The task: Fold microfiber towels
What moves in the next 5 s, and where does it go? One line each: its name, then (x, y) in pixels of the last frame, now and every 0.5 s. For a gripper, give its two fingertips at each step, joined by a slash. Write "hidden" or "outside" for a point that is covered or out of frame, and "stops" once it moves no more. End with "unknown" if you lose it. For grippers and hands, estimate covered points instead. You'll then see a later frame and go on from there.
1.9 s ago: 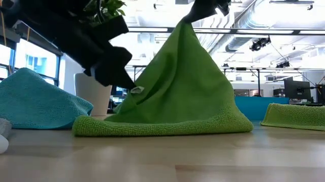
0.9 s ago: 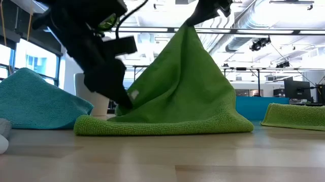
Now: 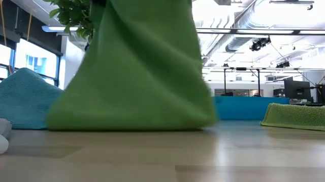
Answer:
green microfiber towel with white tag: (139, 73) (140, 65) (149, 58) (155, 52) (152, 50) (154, 63) (152, 68) (151, 81) (148, 118) (142, 118) (142, 119)
robot's left gripper: outside outside outside outside outside (91, 18)/(91, 18) outside (41, 19)/(41, 19) (80, 84)/(80, 84) (92, 96)/(92, 96) (103, 95)/(103, 95)
robot's right gripper: outside outside outside outside outside (228, 9)/(228, 9) (265, 16)/(265, 16) (256, 31)/(256, 31) (218, 90)/(218, 90) (204, 93)/(204, 93) (205, 95)/(205, 95)

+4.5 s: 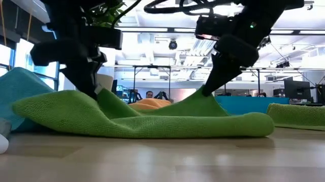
green microfiber towel with white tag: (142, 118) (142, 119) (142, 120) (142, 120) (151, 121) (163, 121) (165, 122) (167, 123) (173, 123) stops
robot's left gripper: (92, 96)/(92, 96) (103, 95)/(103, 95) (107, 100)/(106, 101) (105, 105)/(103, 108) (103, 95)/(100, 98) (113, 95)/(107, 95) (101, 121)/(94, 123) (92, 120)/(84, 121) (121, 99)/(115, 100) (110, 117)/(105, 119) (111, 112)/(106, 113)
robot's right gripper: (204, 93)/(204, 93) (205, 95)/(205, 95) (207, 96)/(207, 96) (192, 89)/(194, 89) (200, 122)/(202, 120) (216, 125)/(217, 122) (218, 126)/(219, 122) (220, 124)/(220, 121) (227, 112)/(227, 110) (259, 126)/(258, 123) (255, 109)/(255, 105)

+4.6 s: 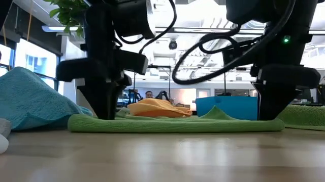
green microfiber towel with white tag: (175, 123) (174, 124) (173, 125) (173, 125) (172, 125) (173, 125) (191, 122) (213, 114) (213, 105) (201, 104) (193, 111)
robot's left gripper: (106, 118)/(101, 119) (113, 106)/(108, 107) (109, 101)/(104, 101) (115, 100)/(111, 101) (115, 100)/(111, 101) (115, 100)/(110, 101) (97, 98)/(90, 100) (83, 93)/(74, 96) (71, 82)/(61, 86) (55, 75)/(44, 81) (33, 70)/(19, 76)
robot's right gripper: (261, 125)/(260, 122) (254, 103)/(254, 99) (237, 98)/(239, 99) (230, 111)/(240, 116) (224, 124)/(235, 128) (224, 124)/(228, 125) (232, 122)/(232, 122) (237, 85)/(237, 85) (208, 74)/(208, 74) (166, 84)/(166, 84) (154, 101)/(159, 101)

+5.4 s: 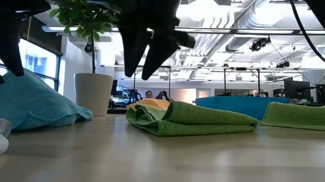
green microfiber towel with white tag: (190, 119) (190, 119) (190, 119) (188, 119) (181, 120) (181, 120) (182, 120) (186, 111) (186, 94) (183, 76) (192, 76)
orange microfiber towel: (158, 110) (158, 110) (158, 110) (158, 110) (158, 110) (158, 110) (158, 110) (158, 110) (157, 110) (154, 110) (151, 110)
robot's left gripper: (19, 67)/(2, 72) (5, 64)/outside (4, 64)/outside (5, 63)/outside (2, 62)/outside outside outside outside (17, 63)/(1, 69) (46, 56)/(38, 61) (58, 49)/(54, 53)
robot's right gripper: (130, 74)/(144, 77) (133, 105)/(148, 104) (141, 108)/(154, 107) (149, 108)/(150, 108) (130, 104)/(130, 104) (115, 105)/(132, 106) (128, 131)/(142, 127) (142, 127)/(143, 127) (177, 74)/(177, 74) (172, 54)/(172, 54) (177, 58)/(177, 58)

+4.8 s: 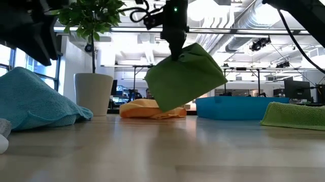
green microfiber towel with white tag: (185, 76) (203, 75) (221, 75) (240, 75) (232, 85) (224, 95) (226, 96) (227, 96) (234, 98) hidden (246, 101)
blue plastic bin: (242, 108) (242, 108) (242, 108) (242, 108) (242, 108) (242, 108) (242, 108) (242, 108) (245, 108) (251, 108) (255, 108)
robot's left gripper: (55, 53)/(50, 57) (60, 47)/(57, 51) (63, 48)/(59, 52) (75, 54)/(73, 58) (82, 57)/(80, 61) (88, 59)/(88, 63) stops
robot's right gripper: (175, 59)/(175, 59) (181, 45)/(181, 45) (223, 55)/(223, 55) (232, 60)/(232, 60) (223, 62)/(223, 62) (219, 85)/(219, 85) (218, 73)/(218, 73) (222, 84)/(222, 84) (236, 95)/(236, 95) (242, 101)/(242, 101) (245, 98)/(245, 98)

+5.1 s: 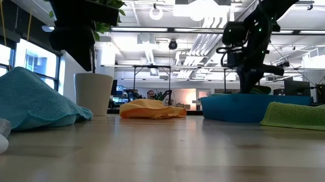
green microfiber towel with white tag: (246, 101) (239, 90) (248, 88) (249, 100) (248, 104) hidden hidden hidden hidden hidden hidden
blue plastic bin: (255, 108) (255, 108) (255, 108) (255, 108) (255, 108) (255, 108) (255, 108) (255, 108) (248, 108) (244, 108) (244, 108)
robot's right gripper: (243, 95)/(243, 95) (236, 74)/(236, 74) (250, 75)/(250, 75) (262, 96)/(262, 96) (266, 99)/(261, 97) (263, 93)/(258, 91) (239, 81)/(239, 81) (230, 97)/(235, 96) (226, 102)/(231, 100) (231, 97)/(236, 96) (224, 86)/(227, 87)

